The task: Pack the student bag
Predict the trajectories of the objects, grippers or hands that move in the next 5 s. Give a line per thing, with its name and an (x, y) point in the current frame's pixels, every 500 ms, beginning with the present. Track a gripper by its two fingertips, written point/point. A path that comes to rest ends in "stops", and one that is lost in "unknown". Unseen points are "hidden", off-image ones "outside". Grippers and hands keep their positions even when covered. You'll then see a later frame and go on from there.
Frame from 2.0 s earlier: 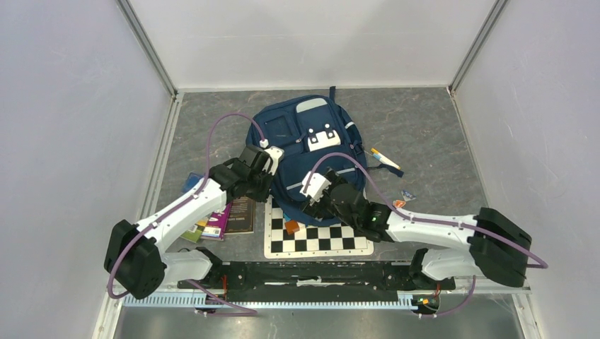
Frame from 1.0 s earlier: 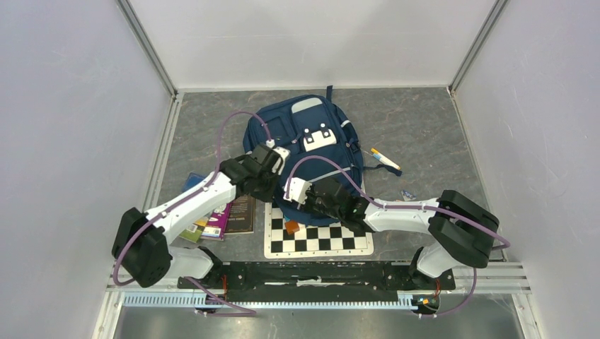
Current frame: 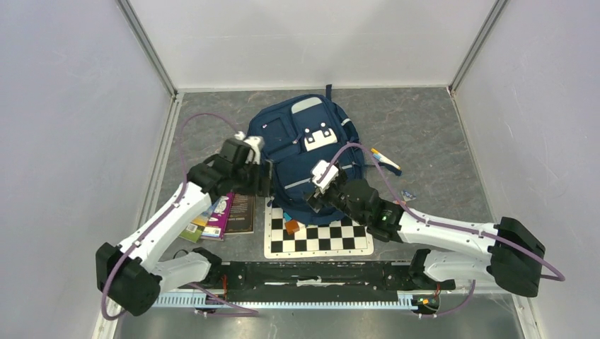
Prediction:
navy blue backpack: (307, 157) (307, 155) (307, 155) (307, 155) (309, 155) (315, 159) (318, 165) (313, 169) stops
robot's left gripper: (254, 189)/(275, 191) (252, 177)/(267, 170) (261, 179)/(270, 174) (263, 177)/(268, 175) (265, 177)/(268, 175) (270, 183)/(273, 181) (271, 185)/(273, 184) (264, 180)/(265, 179) (254, 185)/(264, 179) (256, 197)/(266, 191) (259, 198)/(270, 192)
robot's right gripper: (301, 190)/(317, 170) (271, 214)/(278, 188) (271, 215)/(267, 192) (272, 204)/(268, 192) (267, 193)/(267, 193) (280, 195)/(280, 195) (293, 203)/(293, 203) (286, 211)/(291, 209) (277, 214)/(292, 205) (278, 215)/(288, 209) (284, 214)/(296, 207)

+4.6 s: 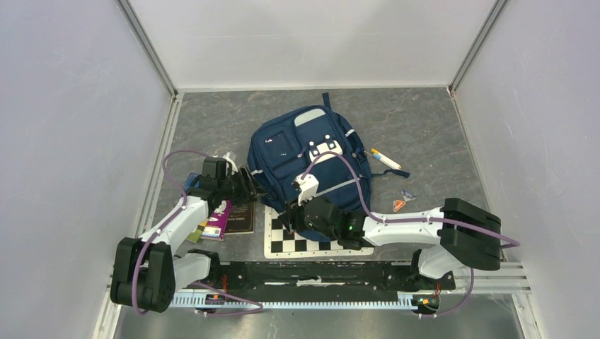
robot's left gripper: (257, 198)/(267, 192) (261, 201)/(273, 194) (268, 212)/(279, 206) (272, 207)/(277, 205) (274, 205)/(274, 205) (274, 204)/(274, 204) (273, 203)/(273, 203) (272, 202)/(272, 202) (269, 200)/(269, 200) (260, 189)/(260, 189) (251, 185)/(257, 182)
robot's right gripper: (279, 216)/(289, 210) (286, 214)/(298, 208) (283, 220)/(293, 215) (280, 221)/(290, 216) (279, 213)/(287, 209) (276, 211)/(286, 208) (275, 206)/(282, 204) (279, 202)/(279, 202) (289, 206)/(289, 206) (306, 209)/(306, 209) (319, 210)/(319, 210)

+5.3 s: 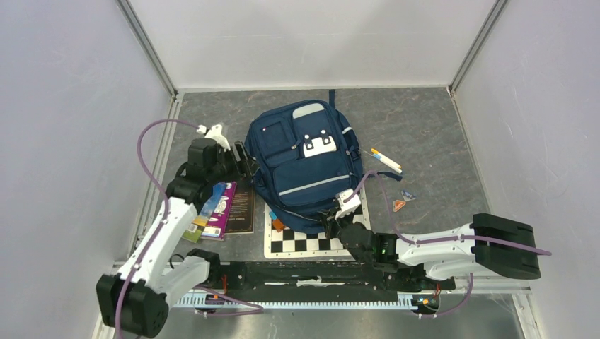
navy blue backpack: (305, 165) (305, 165) (305, 165) (305, 165) (305, 165) (305, 165) (303, 164) (297, 161) (291, 162) (286, 165) (282, 167)
robot's left gripper: (242, 168)/(259, 165) (283, 194)/(294, 211) (295, 206)/(302, 221) (297, 203)/(302, 213) (300, 209)/(304, 219) (304, 217)/(304, 217) (293, 200)/(293, 200) (273, 188)/(273, 188) (269, 184)/(269, 184) (253, 186)/(253, 186) (247, 177)/(247, 177)
robot's right gripper: (319, 211)/(319, 211) (319, 211)/(319, 211) (319, 211)/(319, 211) (319, 212)/(319, 212) (319, 213)/(319, 213) (320, 213)/(320, 213) (332, 199)/(332, 199) (331, 180)/(331, 180) (331, 173)/(331, 173) (346, 177)/(346, 177) (346, 164)/(346, 164)

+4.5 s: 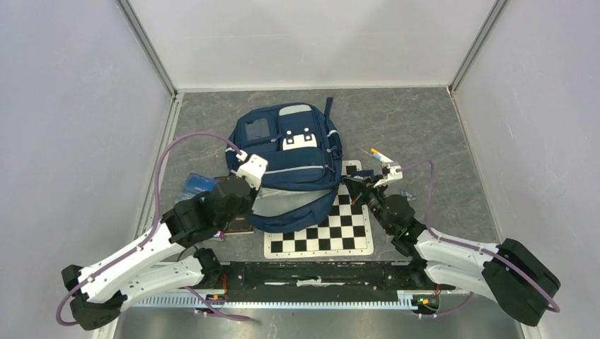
navy blue backpack: (286, 166) (281, 167) (278, 169) (275, 169) (274, 169) (290, 160) (301, 154) stops
robot's left gripper: (253, 186)/(253, 186) (247, 177)/(247, 177) (241, 177)/(241, 177) (240, 175)/(240, 175) (241, 174)/(241, 174) (251, 159)/(251, 159) (238, 151)/(264, 156) (190, 183)/(208, 166) (168, 226)/(174, 199) (176, 245)/(177, 218) (179, 232)/(179, 213)
robot's right gripper: (346, 177)/(346, 177) (346, 163)/(346, 163) (334, 154)/(340, 152) (326, 176)/(342, 157) (300, 195)/(309, 168) (308, 168)/(308, 168) (316, 171)/(316, 171) (306, 188)/(323, 166) (306, 190)/(323, 167) (308, 191)/(324, 167) (313, 193)/(329, 170)

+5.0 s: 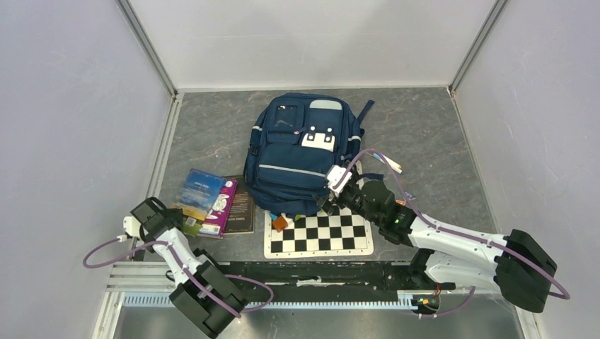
blue and green landscape book: (196, 201) (203, 187) (213, 172) (232, 158) (265, 146) (276, 148) (286, 153) (288, 162) (275, 171) (232, 171) (215, 174)
robot's left gripper: (179, 230)/(179, 215) (171, 210)/(171, 210) (189, 169)/(189, 169) (218, 144)/(218, 144) (239, 136)/(239, 136) (246, 134)/(246, 134) (250, 141)/(250, 141) (256, 159)/(263, 164) (261, 175)/(262, 175) (219, 174)/(220, 173) (210, 180)/(210, 179)
robot's right gripper: (313, 194)/(329, 170) (313, 196)/(328, 172) (307, 187)/(323, 163) (302, 182)/(320, 162) (298, 176)/(314, 159) (297, 175)/(308, 159) (312, 165)/(312, 165) (315, 172)/(315, 172) (304, 182)/(311, 166) (293, 198)/(302, 173) (286, 198)/(291, 183)

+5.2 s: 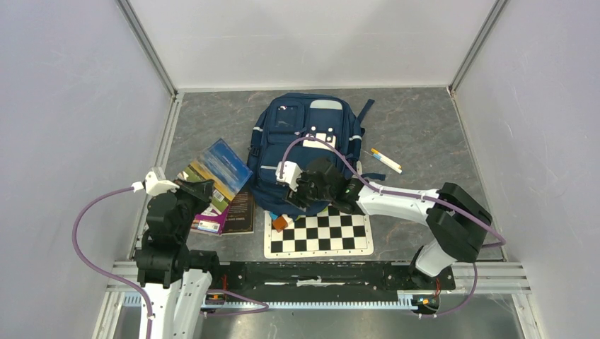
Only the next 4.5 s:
blue and green landscape book: (215, 176) (218, 174) (228, 174) (241, 178) (254, 173) (267, 162) (277, 157) (282, 155) (280, 158) (278, 161)
robot's left gripper: (210, 180)/(210, 180) (214, 179)/(214, 178) (223, 181)/(223, 181) (234, 189)/(234, 188) (246, 178)/(246, 177) (263, 159)/(263, 158) (269, 159)/(269, 158) (272, 160)/(279, 147) (239, 176)/(252, 161) (215, 209)/(229, 190)
robot's right gripper: (287, 201)/(291, 185) (292, 180)/(292, 180) (301, 147)/(301, 147) (298, 139)/(298, 139) (291, 143)/(291, 143) (291, 142)/(291, 142) (291, 144)/(291, 144) (292, 147)/(292, 147) (295, 152)/(295, 152) (297, 154)/(297, 154)

